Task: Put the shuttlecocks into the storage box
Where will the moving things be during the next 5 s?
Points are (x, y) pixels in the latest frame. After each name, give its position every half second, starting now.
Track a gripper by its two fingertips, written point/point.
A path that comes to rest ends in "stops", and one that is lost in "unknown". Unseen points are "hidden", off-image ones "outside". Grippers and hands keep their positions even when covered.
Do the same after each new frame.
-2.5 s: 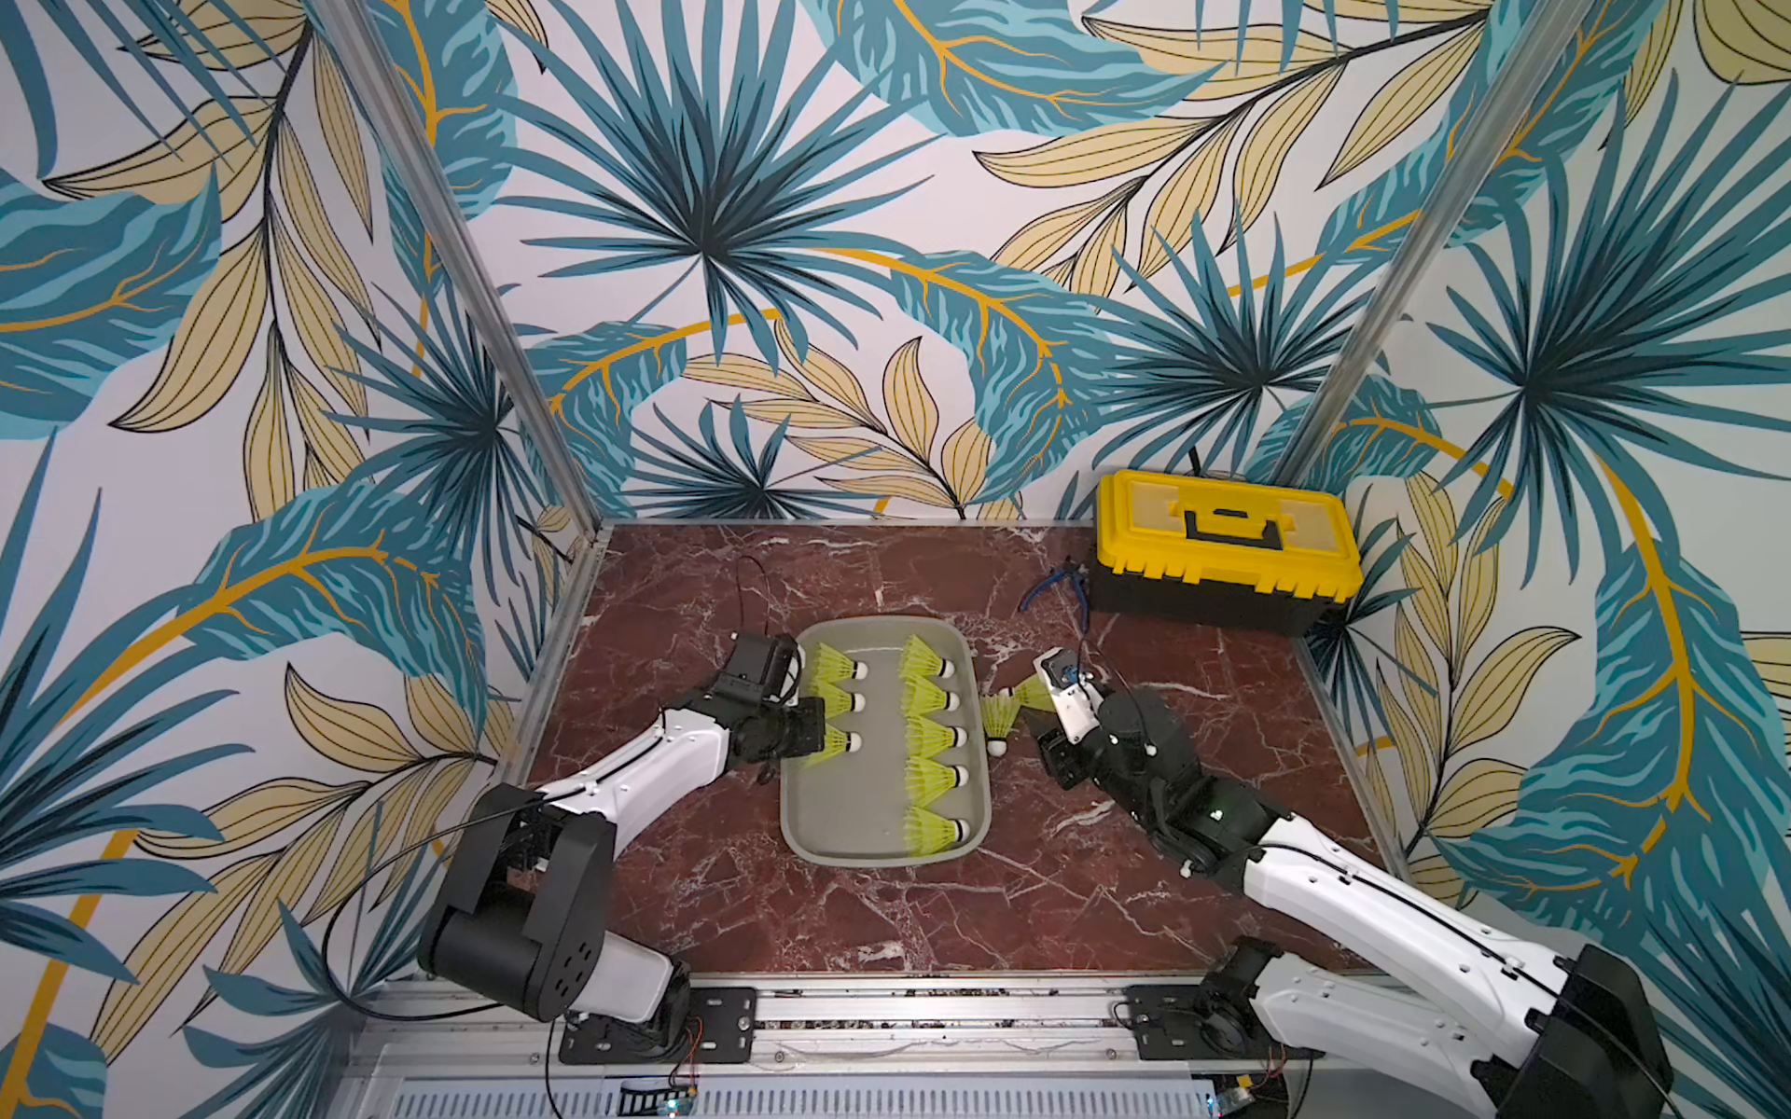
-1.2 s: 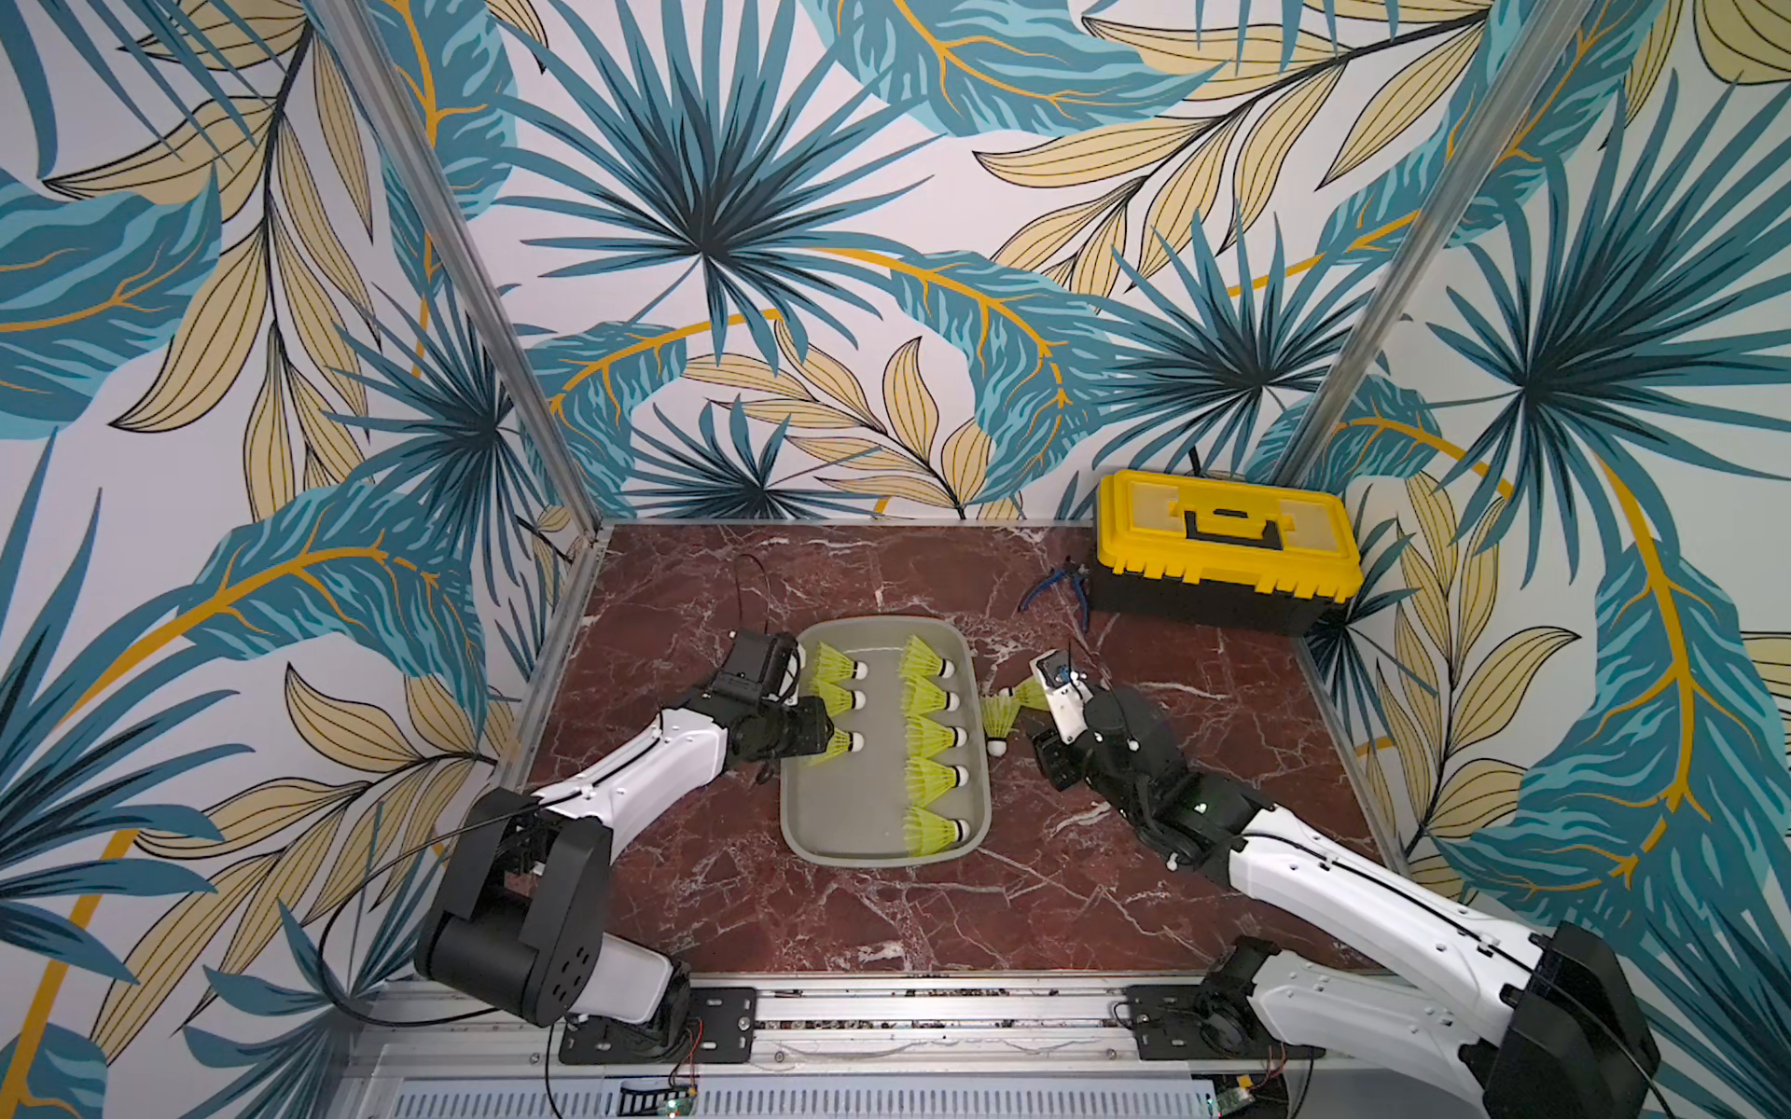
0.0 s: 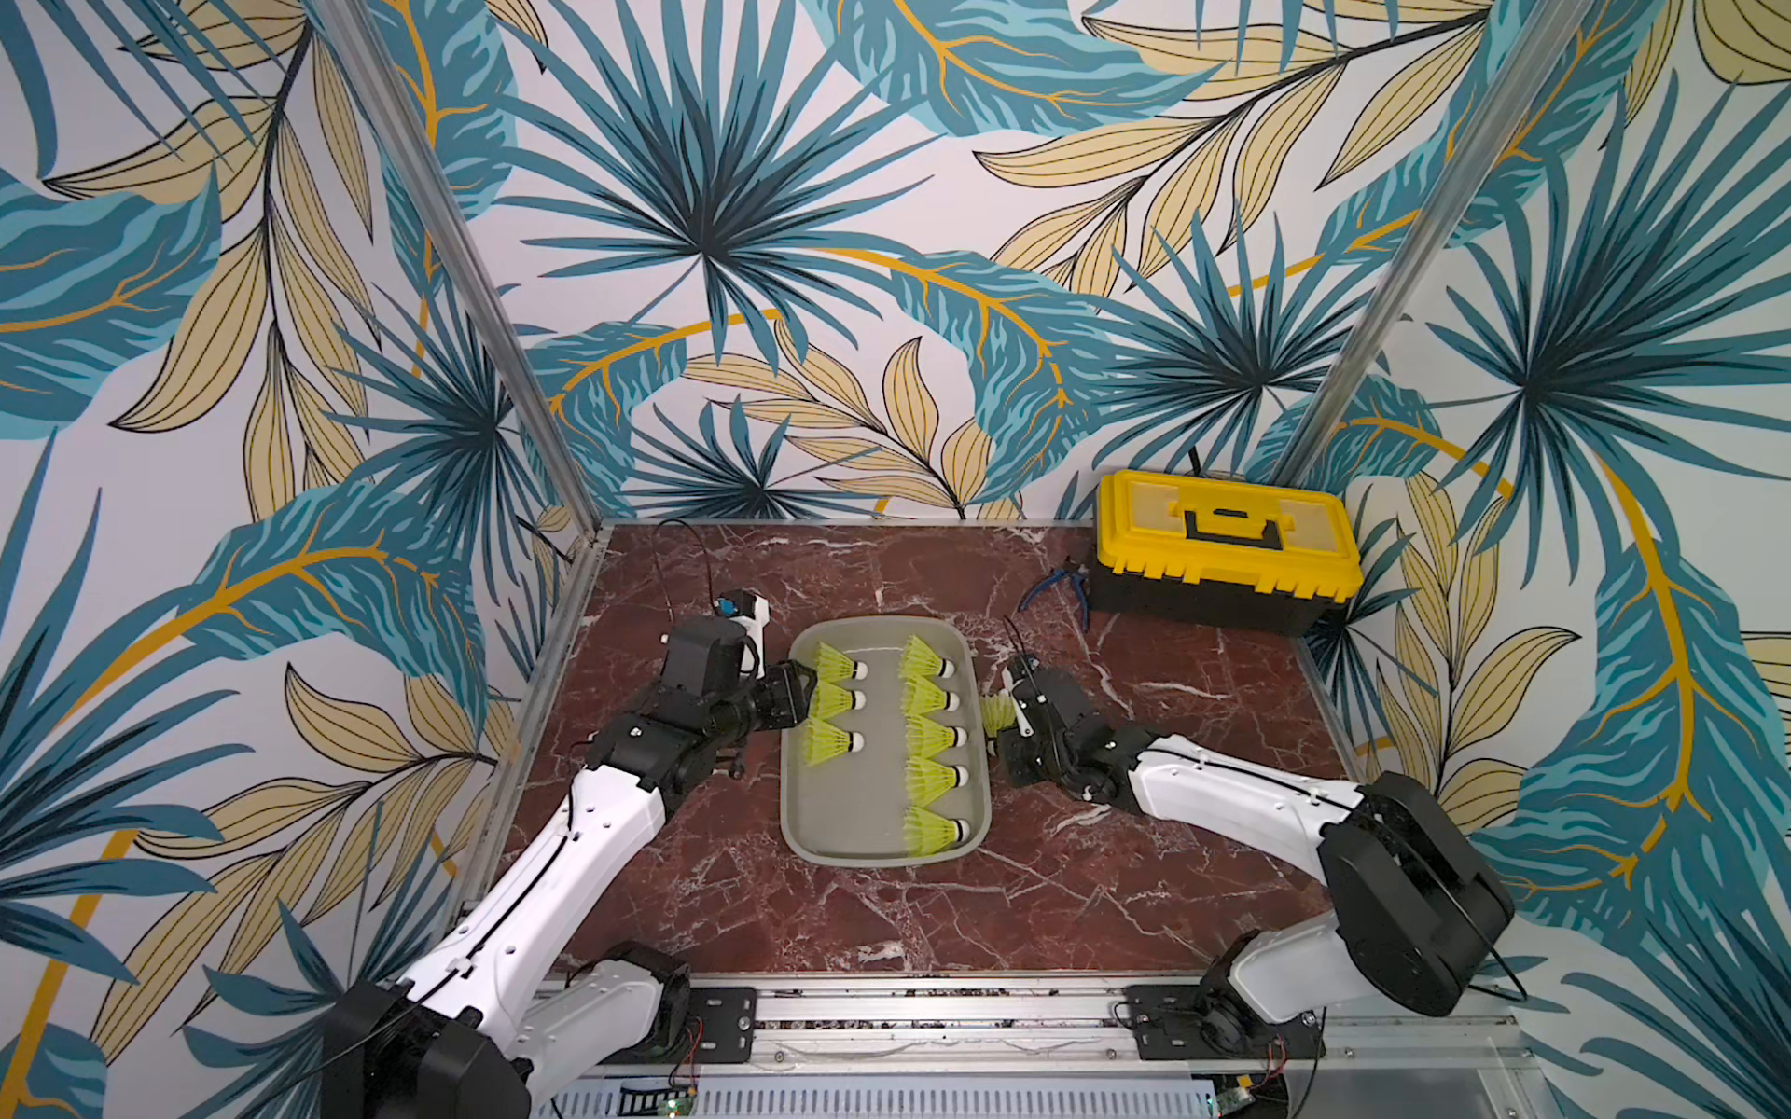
yellow shuttlecock: (999, 722) (999, 722) (999, 722) (1005, 716) (994, 699) (969, 695) (935, 714) (926, 719) (920, 717) (902, 713) (876, 738)
robot's left gripper: (784, 680)/(813, 676) (783, 680)/(812, 676) (783, 681)/(812, 676) (786, 684)/(815, 680) (822, 690)/(848, 692) (875, 688)/(898, 697) (893, 701)/(912, 711) (909, 713)/(921, 720) (917, 718)/(917, 718) (905, 688)/(905, 688) (866, 699)/(866, 699)
robot's right gripper: (996, 747)/(1021, 740) (990, 744)/(1014, 739) (987, 745)/(1009, 742) (1009, 737)/(1024, 736) (1016, 712)/(1030, 705) (968, 719)/(978, 706) (938, 747)/(944, 733) (931, 753)/(936, 739) (929, 757)/(942, 728) (961, 725)/(993, 697) (998, 704)/(1038, 687)

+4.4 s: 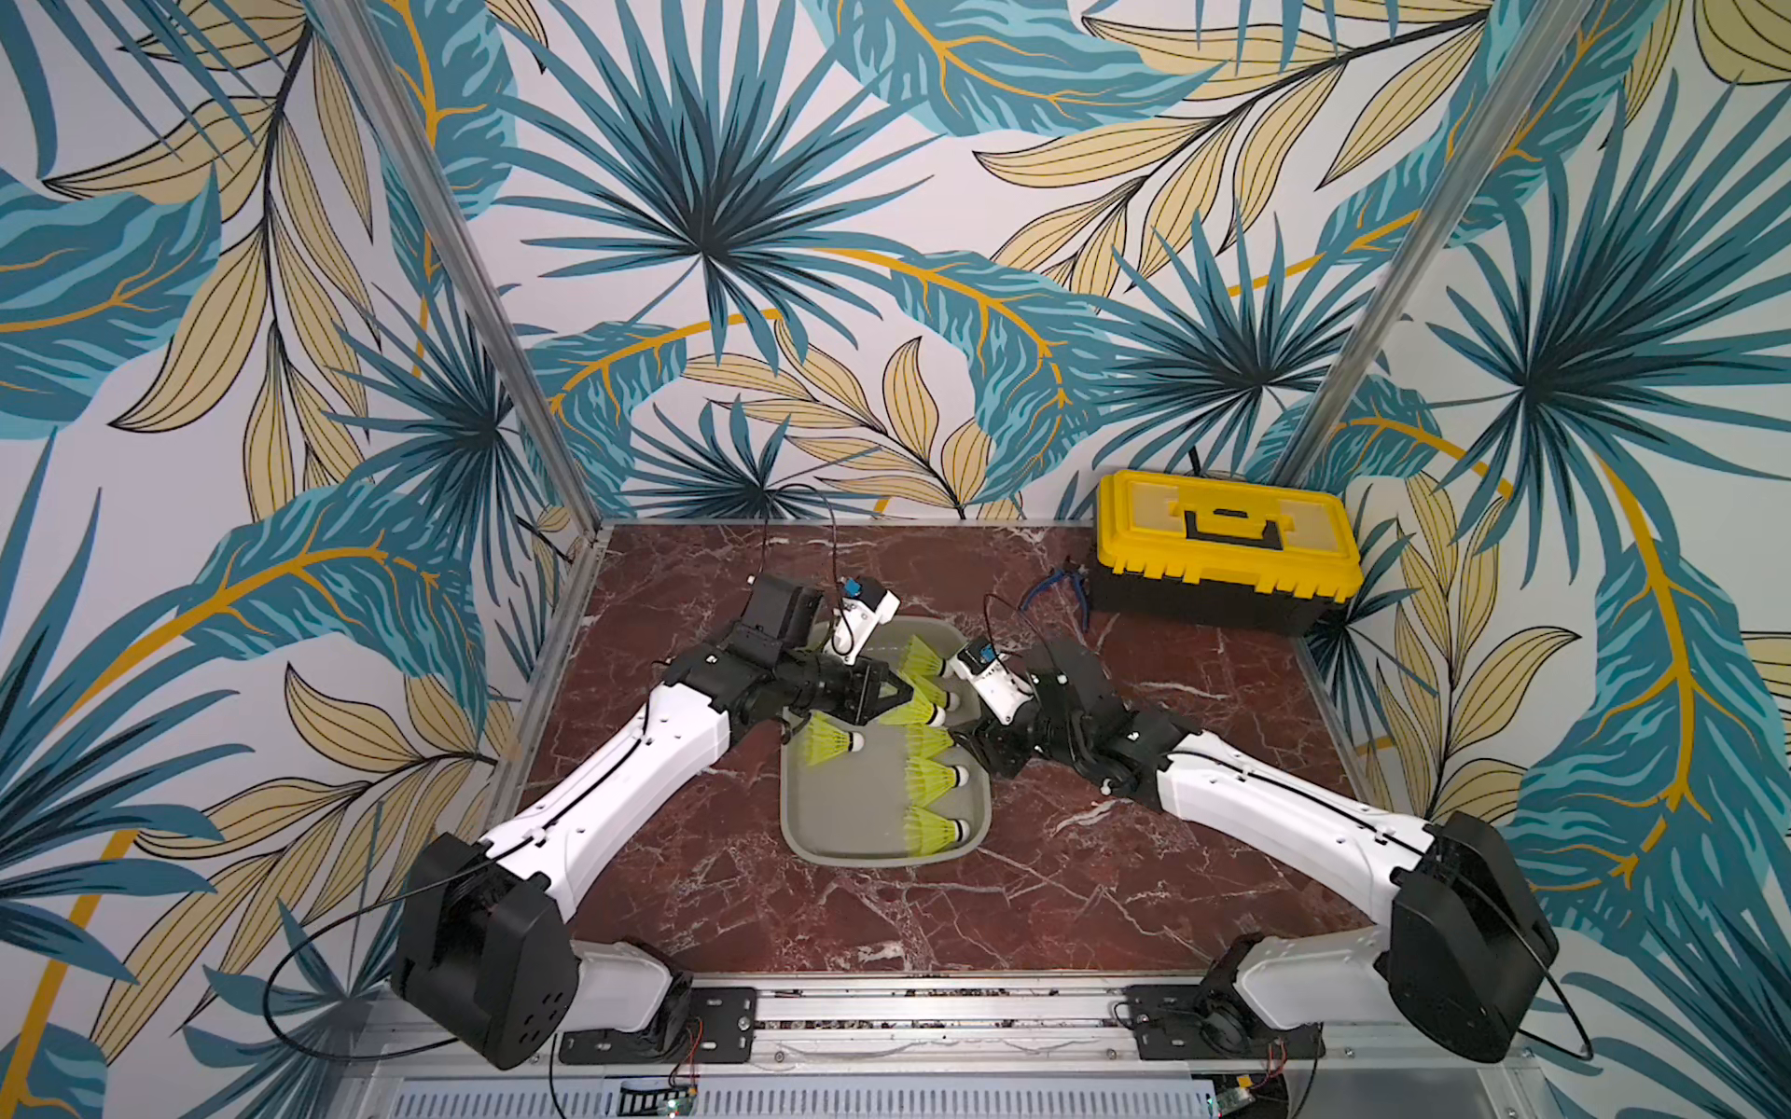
yellow shuttlecock: (907, 708) (881, 733) (856, 759) (848, 782) (846, 779) stops
robot's left gripper: (910, 693)/(910, 693) (872, 692)/(872, 692) (855, 739)/(855, 739) (850, 768)/(850, 768) (853, 760)/(853, 760) (844, 763)/(844, 763) (831, 769)/(831, 769) (825, 769)/(825, 769) stops
robot's right gripper: (953, 731)/(981, 700) (994, 706)/(1034, 687) stops

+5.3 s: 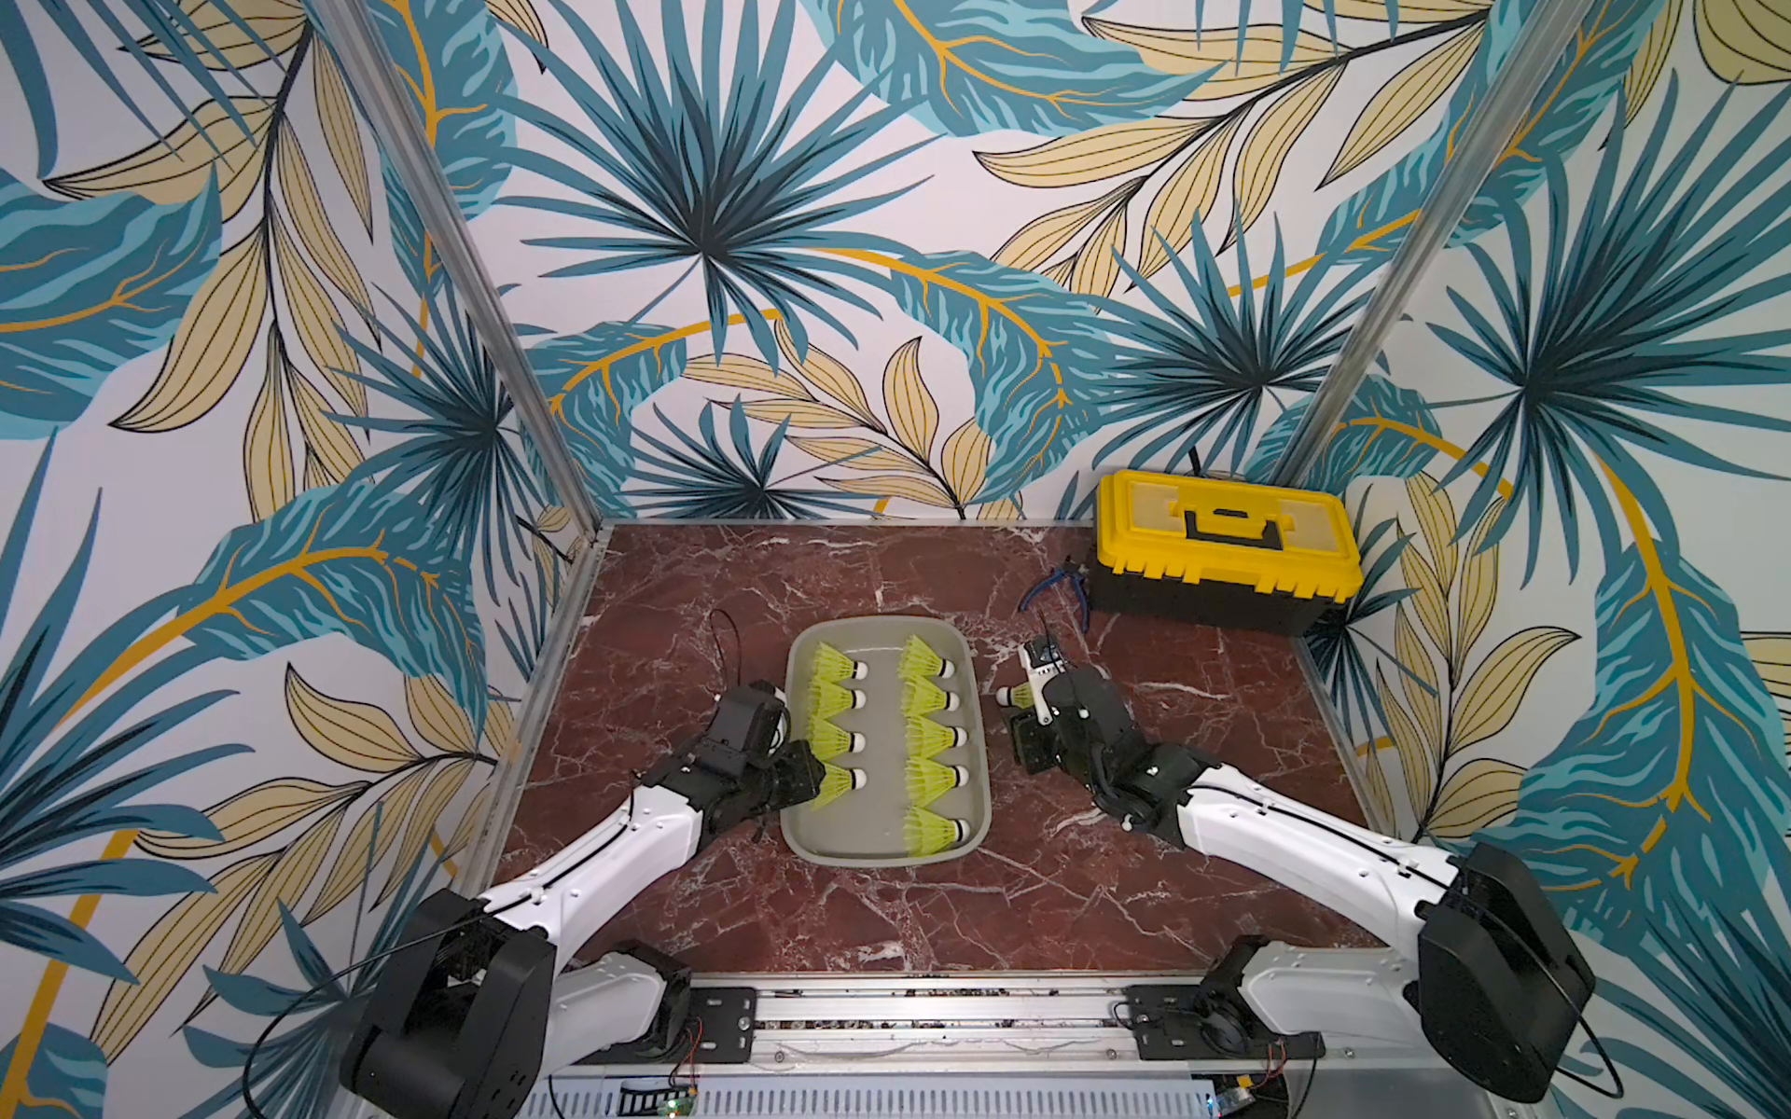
yellow shuttlecock: (1027, 694) hidden hidden hidden hidden hidden hidden (1038, 660) (1004, 668) (950, 691) (912, 725)
robot's left gripper: (808, 775)/(823, 770) (804, 746)/(828, 738) (775, 733)/(802, 727) (769, 731)/(797, 726) (771, 731)/(798, 726) (774, 730)/(802, 725) (775, 729)/(802, 724) (779, 730)/(807, 728) (830, 706)/(854, 712) (866, 703)/(885, 714) (877, 704)/(893, 716)
robot's right gripper: (1005, 713)/(1045, 698) (1002, 710)/(1043, 704) (995, 708)/(1033, 720) (998, 706)/(1029, 725) (999, 687)/(1030, 709) (1001, 685)/(1031, 701) (1020, 697)/(1035, 702) (1041, 697)/(1057, 699) (1005, 687)/(1019, 678) (941, 725)/(948, 711) (916, 754)/(921, 738)

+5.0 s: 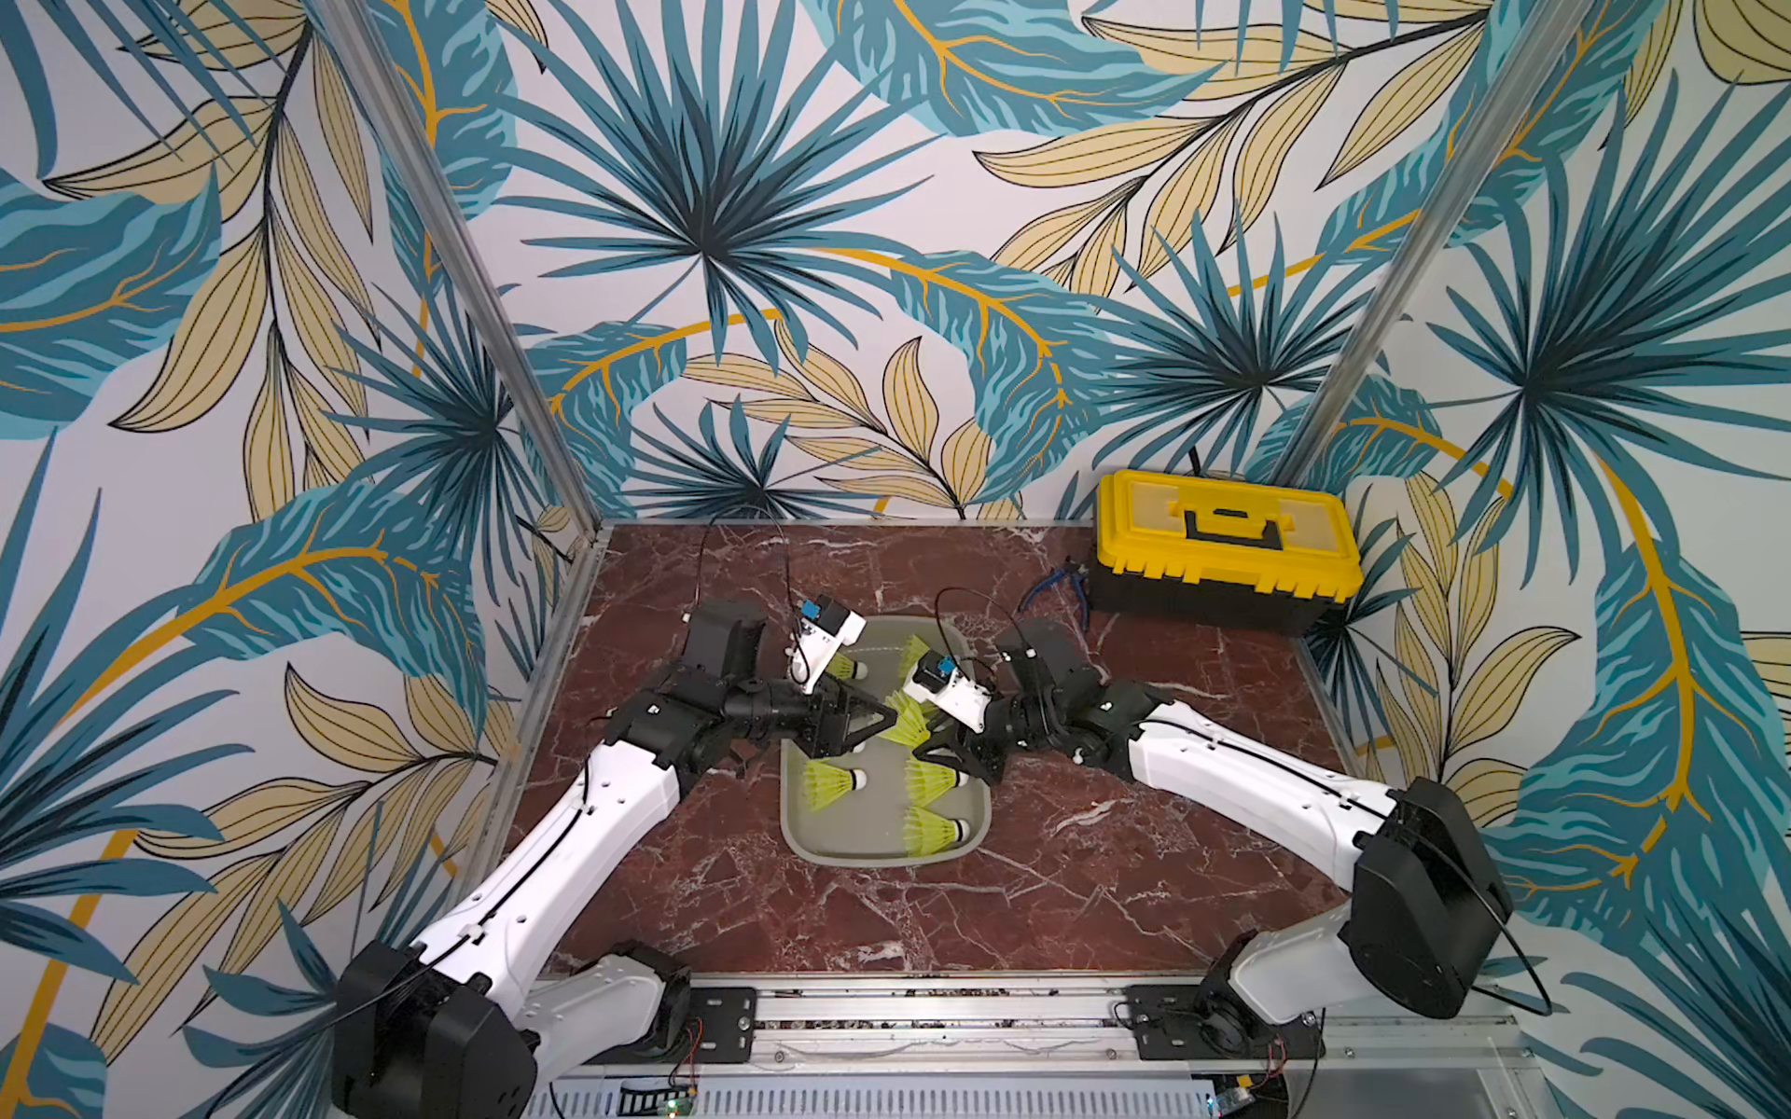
yellow shuttlecock: (912, 725) (912, 727) (904, 724) (881, 721) (866, 771) (858, 814) (852, 826) (843, 830) stops
robot's left gripper: (877, 704)/(893, 716) (894, 721)/(902, 727) (895, 710)/(895, 710) (870, 718)/(870, 718) (857, 768)/(857, 768) (852, 804)/(852, 804) (848, 813)/(848, 813) (842, 820)/(842, 820) (834, 815)/(834, 815) stops
robot's right gripper: (916, 754)/(921, 738) (913, 756)/(917, 741) (918, 751)/(932, 714) (976, 710)/(1010, 676) (996, 694)/(1035, 666) stops

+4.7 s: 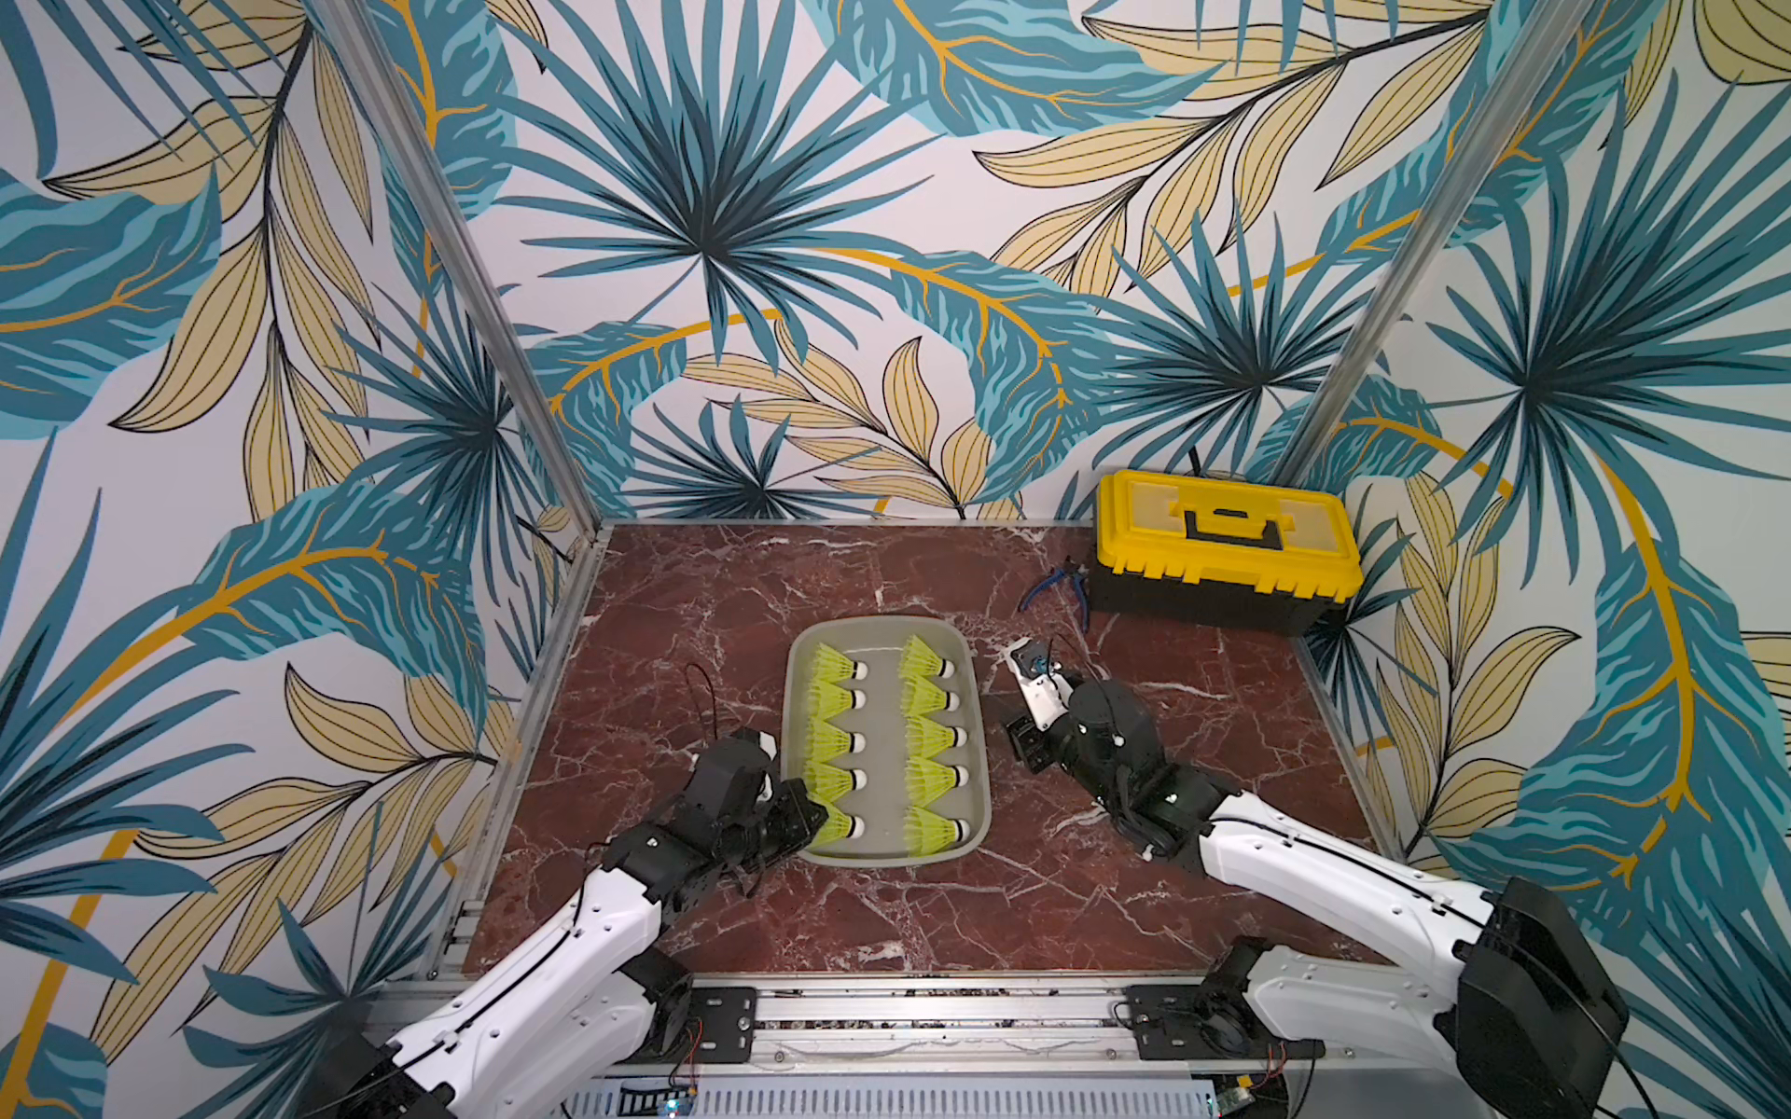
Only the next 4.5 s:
robot's left gripper: (826, 814)/(826, 814) (817, 818)/(826, 812) (803, 818)/(828, 804) (761, 741)/(801, 731) (703, 687)/(752, 681) (662, 668)/(722, 660) (639, 671)/(710, 661) (655, 666)/(725, 661) stops
robot's right gripper: (994, 699)/(1033, 672) (997, 700)/(1037, 673) (1004, 702)/(1044, 677) (1047, 679)/(1100, 667) (1096, 668)/(1158, 667) (1141, 665)/(1203, 672) (1156, 668)/(1216, 679) (1157, 656)/(1216, 667) (1140, 661)/(1200, 669) (1135, 660)/(1203, 669)

